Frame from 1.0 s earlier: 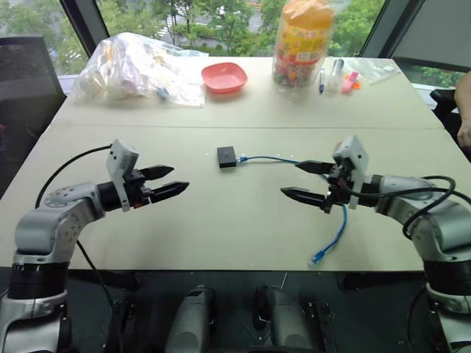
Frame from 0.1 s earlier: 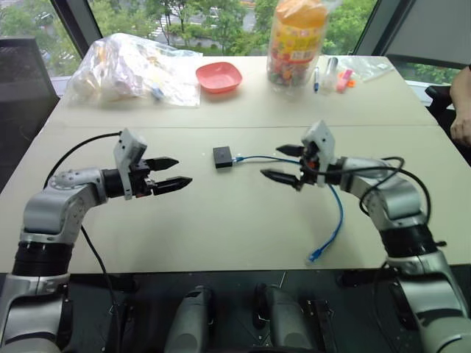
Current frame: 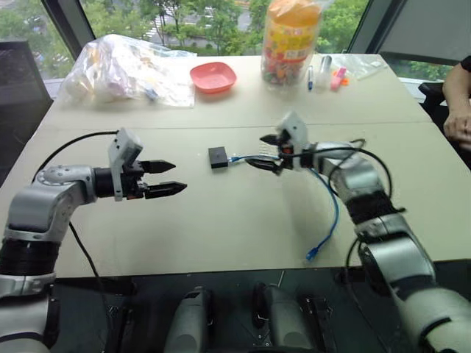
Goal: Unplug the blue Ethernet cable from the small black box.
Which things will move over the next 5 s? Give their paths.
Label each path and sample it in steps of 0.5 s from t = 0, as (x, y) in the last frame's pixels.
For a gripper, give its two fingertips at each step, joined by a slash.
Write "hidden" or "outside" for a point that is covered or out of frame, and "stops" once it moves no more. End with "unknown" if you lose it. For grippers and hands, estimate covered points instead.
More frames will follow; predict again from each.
small black box: (218, 157) (216, 159) (223, 144) (217, 126) (216, 121) (205, 105) (212, 104) (218, 106) (224, 112) (227, 117) (238, 126)
blue Ethernet cable: (322, 181) (321, 184) (323, 177) (313, 170) (312, 167) (302, 153) (314, 143) (320, 142) (335, 151) (355, 164) (372, 179)
left gripper: (187, 185)/(176, 165) (183, 193)/(167, 174) (184, 147)/(167, 135) (212, 107)/(201, 104) (222, 109)/(215, 106) (207, 89)/(201, 91) (214, 85)/(209, 88) (221, 88)/(215, 90) (227, 95)/(222, 96) (233, 103)/(228, 103) (244, 115)/(239, 113)
right gripper: (244, 160)/(259, 138) (227, 166)/(235, 153) (229, 152)/(232, 147) (226, 134)/(229, 130) (230, 131)/(234, 127) (243, 122)/(254, 120) (242, 107)/(248, 106) (233, 107)/(238, 107) (249, 111)/(254, 111) (276, 116)/(281, 114) (302, 130)/(307, 127)

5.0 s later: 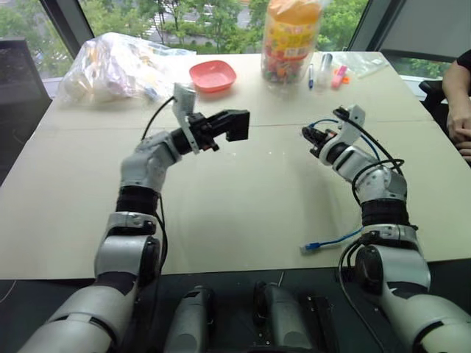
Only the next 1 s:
small black box: (238, 126) (239, 139) (241, 153)
blue Ethernet cable: (372, 179) (372, 187) (372, 196)
left gripper: (244, 115)/(239, 113) (252, 131)/(243, 125) (260, 147)/(247, 137)
right gripper: (302, 130)/(307, 127) (286, 154)/(298, 150) (270, 179)/(288, 173)

